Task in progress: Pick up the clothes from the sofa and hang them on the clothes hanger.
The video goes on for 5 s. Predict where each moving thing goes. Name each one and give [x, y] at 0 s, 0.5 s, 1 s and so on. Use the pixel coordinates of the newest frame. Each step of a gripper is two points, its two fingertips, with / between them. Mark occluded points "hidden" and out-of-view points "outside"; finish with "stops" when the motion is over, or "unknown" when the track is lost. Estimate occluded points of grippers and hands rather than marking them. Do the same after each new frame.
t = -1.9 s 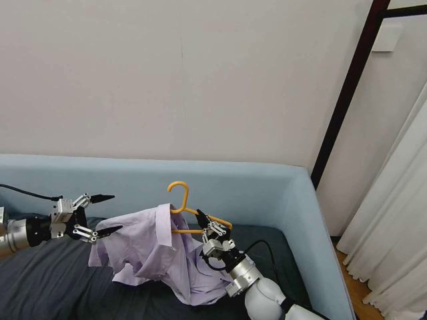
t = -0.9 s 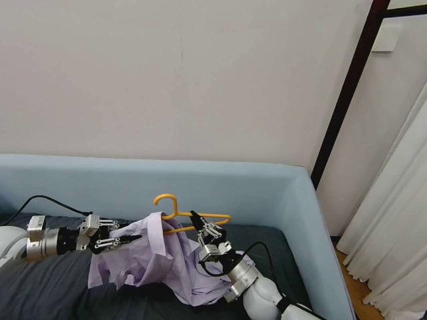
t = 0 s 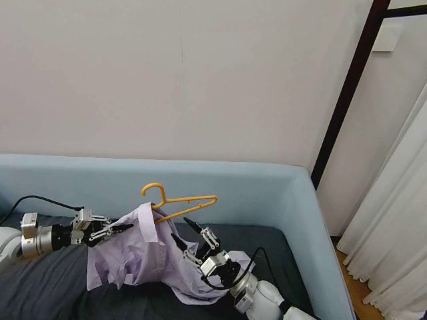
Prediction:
lavender shirt: [159, 257] [155, 257] [152, 260] [152, 271] [151, 277] [152, 275] [152, 276] [152, 276] [151, 275] stops
orange clothes hanger: [159, 209] [151, 207] [147, 212] [147, 230] [139, 241] [139, 236] [139, 237] [139, 237] [137, 237] [134, 236] [131, 236]
robot's left gripper: [130, 223]/[131, 225] [123, 221]/[124, 223] [120, 226]/[121, 228] [119, 244]/[119, 246] [112, 255]/[112, 257] [113, 250]/[113, 252] [113, 251]/[113, 253] [112, 249]/[113, 251] [109, 249]/[109, 251] [107, 249]/[107, 251] [102, 251]/[103, 252]
robot's right gripper: [188, 218]/[176, 230] [220, 239]/[208, 260] [201, 260]/[191, 284] [195, 265]/[185, 289] [201, 259]/[190, 281] [189, 258]/[175, 277] [192, 252]/[178, 269] [195, 249]/[179, 264] [196, 252]/[179, 263] [198, 250]/[180, 261] [196, 254]/[188, 260]

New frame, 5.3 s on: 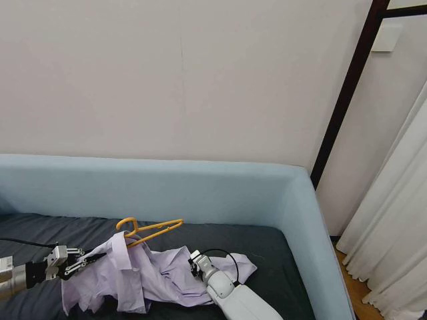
lavender shirt: [147, 274] [146, 273] [149, 271] [148, 274] [146, 275] [145, 275] [147, 273] [150, 269] [152, 265] [156, 259] [160, 252]
orange clothes hanger: [130, 237] [127, 236] [134, 230] [130, 235] [127, 238] [125, 239] [127, 237] [129, 233] [131, 230] [134, 228] [137, 230]
robot's left gripper: [103, 251]/[103, 253] [100, 251]/[100, 253] [108, 245]/[109, 247] [102, 252]/[103, 254] [100, 255]/[101, 257] [99, 255]/[99, 257] [99, 254]/[100, 256] [101, 252]/[102, 254] [104, 242]/[104, 244] [108, 245]/[108, 247] [113, 245]/[113, 247]
robot's right gripper: [196, 257]/[193, 260] [191, 258]/[191, 258] [197, 228]/[197, 228] [187, 248]/[181, 251] [208, 254]/[192, 263] [207, 257]/[191, 268] [203, 258]/[195, 264] [189, 254]/[189, 254] [193, 234]/[193, 234] [209, 201]/[209, 201] [200, 188]/[200, 188]

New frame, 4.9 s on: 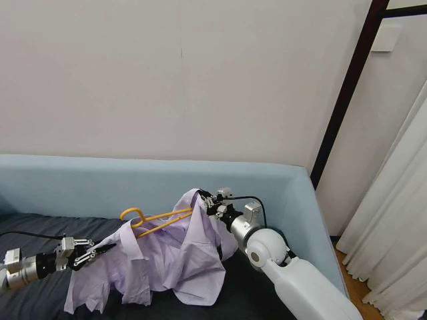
lavender shirt: [160, 253] [161, 249] [160, 241] [167, 241] [161, 237] [162, 232] [163, 227] [159, 212] [151, 191] [163, 207] [165, 210]
orange clothes hanger: [136, 228] [139, 240] [138, 221] [153, 207] [146, 199] [143, 190] [139, 181] [140, 164] [145, 139] [161, 152] [163, 157]
robot's left gripper: [113, 242]/[113, 244] [115, 254]/[115, 256] [115, 236]/[115, 238] [134, 226]/[135, 227] [126, 217]/[127, 218] [121, 206]/[122, 208] [117, 200]/[118, 202] [111, 181]/[112, 182] [117, 160]/[118, 162] [134, 174]/[135, 176] [136, 178]/[137, 180]
robot's right gripper: [200, 191]/[200, 191] [195, 171]/[195, 171] [182, 173]/[182, 173] [182, 210]/[182, 210] [205, 216]/[198, 224] [253, 192]/[233, 203] [258, 220]/[237, 231] [265, 208]/[242, 218] [235, 147]/[205, 156] [212, 157]/[182, 169] [216, 154]/[189, 165]

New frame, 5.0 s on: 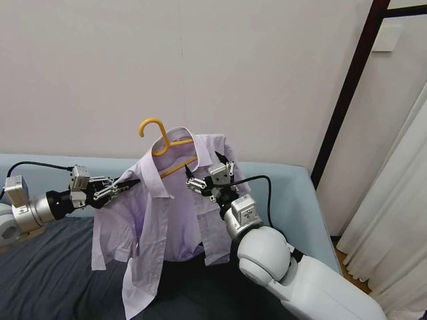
lavender shirt: [165, 210] [166, 208] [167, 207] [167, 208] [166, 209] [163, 211] [160, 213] [163, 234] [165, 244] [167, 245] [170, 240]
orange clothes hanger: [163, 157] [163, 156] [163, 156] [162, 157] [161, 158] [160, 158] [159, 159] [165, 188] [168, 204] [171, 204] [177, 197]
robot's left gripper: [136, 178]/[137, 180] [138, 178]/[139, 180] [139, 179]/[139, 181] [139, 181]/[140, 182] [138, 180]/[139, 181] [139, 180]/[139, 182] [133, 180]/[133, 182] [128, 205]/[128, 208] [132, 216]/[131, 218] [131, 217]/[131, 219] [128, 184]/[128, 195]
robot's right gripper: [216, 154]/[189, 165] [211, 154]/[201, 158] [195, 156]/[195, 156] [191, 158]/[186, 160] [187, 152]/[165, 169] [204, 174]/[178, 194] [238, 151]/[213, 171] [225, 178]/[212, 207] [212, 190]/[208, 216] [211, 212]/[211, 221] [221, 205]/[221, 207]

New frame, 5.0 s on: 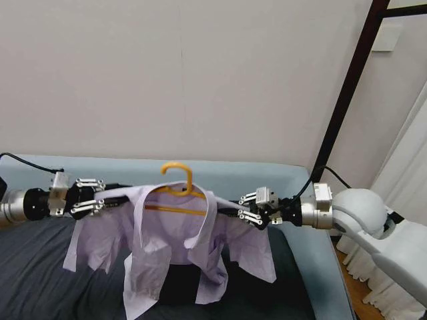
lavender shirt: [170, 240] [216, 210] [275, 208] [303, 190] [335, 173] [354, 165] [349, 143] [347, 130] [352, 130] stops
orange clothes hanger: [177, 197] [227, 140] [263, 132] [301, 109] [361, 96] [387, 81] [378, 53] [380, 39] [394, 37] [391, 41] [389, 46]
robot's left gripper: [128, 184]/[128, 195] [107, 145]/[118, 167] [157, 189]/[175, 208] [176, 232]/[197, 248] [167, 229]/[191, 239] [159, 229]/[184, 238] [145, 226]/[170, 233] [146, 227]/[171, 234] [146, 227]/[170, 234] [144, 229]/[169, 236] [138, 232]/[164, 237]
robot's right gripper: [221, 205]/[221, 207] [266, 166]/[265, 167] [305, 160]/[303, 161] [338, 134]/[336, 134] [397, 122]/[395, 122] [423, 121]/[421, 121] [376, 71]/[375, 71] [372, 64]/[371, 64] [384, 68]/[383, 68] [380, 75]/[375, 75] [371, 62]/[346, 64]

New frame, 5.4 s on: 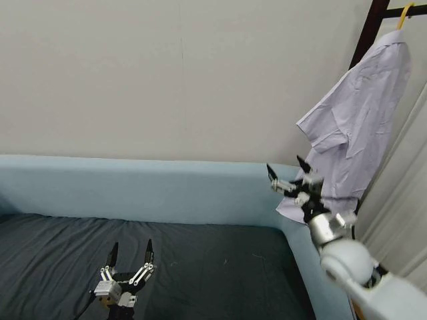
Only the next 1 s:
robot's right gripper: [296, 154]/[269, 161] [304, 220]/[276, 226] [338, 221]/[307, 222]

